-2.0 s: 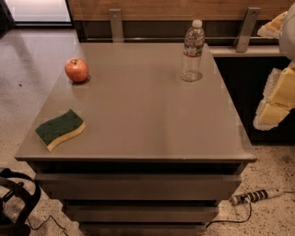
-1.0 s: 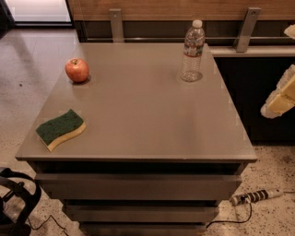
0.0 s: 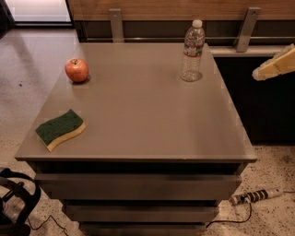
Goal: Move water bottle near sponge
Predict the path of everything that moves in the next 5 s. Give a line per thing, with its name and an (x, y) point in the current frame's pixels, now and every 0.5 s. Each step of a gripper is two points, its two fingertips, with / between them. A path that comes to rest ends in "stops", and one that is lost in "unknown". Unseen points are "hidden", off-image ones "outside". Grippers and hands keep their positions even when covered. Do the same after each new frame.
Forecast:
robot gripper: (254, 75)/(293, 22) (246, 75)/(286, 25) (227, 74)/(262, 32) (213, 73)/(244, 37) (205, 71)/(235, 39) (201, 67)/(229, 36) (196, 63)/(223, 33) (192, 61)/(218, 32) (188, 59)/(213, 32) (185, 56)/(206, 33) (184, 51)/(198, 36)

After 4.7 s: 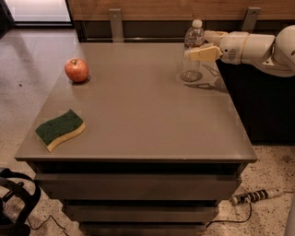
clear plastic water bottle: (193, 52) (192, 51) (192, 50) (190, 50) (187, 51) (182, 55) (174, 62) (158, 74) (142, 83) (131, 85) (123, 88)
robot gripper: (185, 54)/(203, 34) (184, 50)/(195, 37) (183, 48)/(192, 38) (181, 47)/(190, 38) (178, 47)/(186, 37) (173, 50)/(182, 39) (164, 58)/(174, 46) (147, 72)/(158, 58) (131, 82)/(141, 67) (118, 84)/(128, 68) (110, 86)/(120, 71)

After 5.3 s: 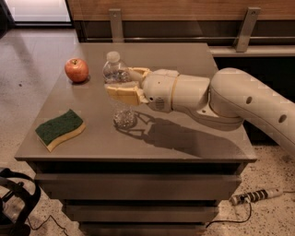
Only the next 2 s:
robot gripper: (106, 88)/(117, 73) (105, 92)/(116, 77) (105, 95)/(116, 78) (104, 97)/(116, 79) (103, 99)/(117, 79)

